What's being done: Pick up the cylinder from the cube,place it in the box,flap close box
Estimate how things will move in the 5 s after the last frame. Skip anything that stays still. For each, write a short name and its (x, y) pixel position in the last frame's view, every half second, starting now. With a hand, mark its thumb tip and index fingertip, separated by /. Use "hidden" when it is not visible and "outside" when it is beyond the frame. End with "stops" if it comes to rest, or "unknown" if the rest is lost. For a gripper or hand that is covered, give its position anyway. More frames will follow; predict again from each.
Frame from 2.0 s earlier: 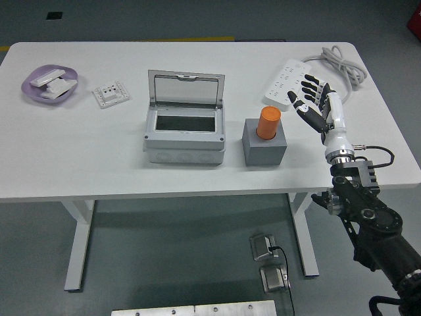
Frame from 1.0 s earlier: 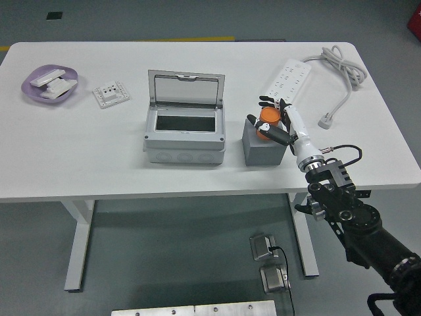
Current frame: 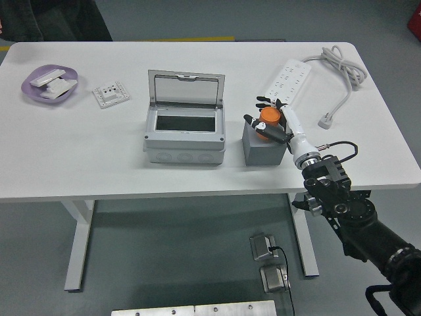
orange cylinder: (268, 124) (267, 124) (267, 122) (216, 98) (207, 106) (219, 109) (212, 113) (215, 114) (217, 122) (211, 127) (203, 133)
gray box with transparent flap: (185, 118) (185, 118) (185, 118) (185, 118) (187, 122) (187, 122) (187, 122) (194, 128) (199, 131) stops
white and black robot hand: (245, 117)/(257, 98) (254, 117)/(255, 100) (253, 112)/(250, 103) (196, 91)/(191, 86) (185, 104)/(181, 101) (199, 109)/(195, 105) (191, 111)/(187, 107) (195, 113)/(190, 109) (196, 120)/(192, 116) (191, 126)/(185, 118) (179, 137)/(171, 102)
human hand on the left: outside (109, 26)/(108, 36) (168, 45)/(166, 62) (189, 80)/(187, 95) (185, 84)/(181, 103) (185, 80)/(188, 99) (186, 80)/(190, 99) (189, 85)/(194, 103) (193, 88)/(198, 107) stops

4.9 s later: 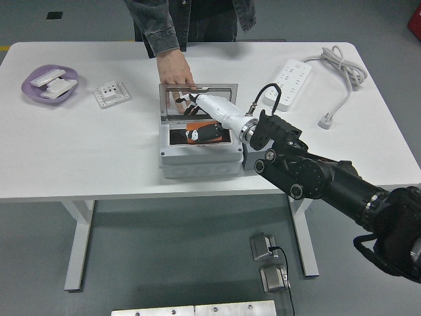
orange cylinder: (205, 132) (195, 139) (195, 140) (195, 140) (195, 140) (195, 140) (195, 140) (195, 140) (195, 140) (196, 151) (196, 153)
gray cube with round hole: (262, 145) (262, 145) (262, 145) (262, 145) (262, 145) (262, 145) (262, 145) (262, 145) (262, 145) (264, 155) (265, 157)
gray box with transparent flap: (200, 132) (200, 132) (200, 132) (200, 132) (200, 133) (200, 139) (201, 143) (201, 144) (201, 144) (202, 153) (202, 155)
white and black robot hand: (185, 134)/(176, 101) (156, 149)/(151, 109) (169, 104)/(173, 61) (183, 87)/(190, 47) (189, 109)/(192, 76) (186, 126)/(185, 91) (185, 143)/(182, 107) (190, 149)/(186, 113) (219, 125)/(220, 85) (250, 106)/(261, 66) (257, 106)/(271, 68)
human hand on the left: (195, 88)/(199, 106) (195, 88)/(199, 105) (195, 88)/(198, 105) (195, 87)/(198, 105) (195, 86)/(198, 105) (194, 85)/(198, 103) (194, 83)/(198, 102) (194, 81)/(198, 101) (184, 63)/(179, 82) (181, 63)/(176, 84) (168, 51)/(166, 69)
human hand on the right: outside outside outside outside outside outside (258, 3)/(263, 5) (260, 6)/(266, 12) (255, 33)/(259, 43) (255, 46)/(258, 56) (256, 48)/(258, 57)

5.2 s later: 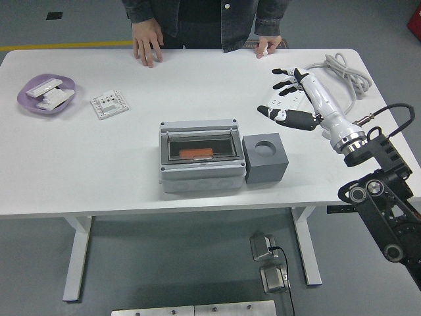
white and black robot hand: (258, 108)/(272, 71) (266, 106)/(281, 72) (279, 106)/(288, 79) (287, 102)/(294, 78) (291, 98)/(298, 73) (292, 96)/(300, 69) (297, 100)/(304, 75) (303, 105)/(309, 84) (307, 107)/(312, 86) (304, 106)/(309, 85) (301, 106)/(306, 85)
human hand on the left: (162, 45)/(160, 61) (48, 17)/(43, 26) outside outside outside outside outside outside outside outside outside
human hand on the right: (256, 49)/(259, 57) (183, 33)/(186, 40) (38, 38)/(43, 47) outside outside outside outside outside outside outside outside

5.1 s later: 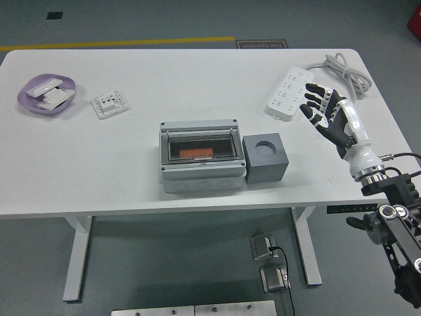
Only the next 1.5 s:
white and black robot hand: (301, 106)/(306, 86) (297, 107)/(303, 85) (296, 93)/(301, 71) (288, 91)/(291, 68)

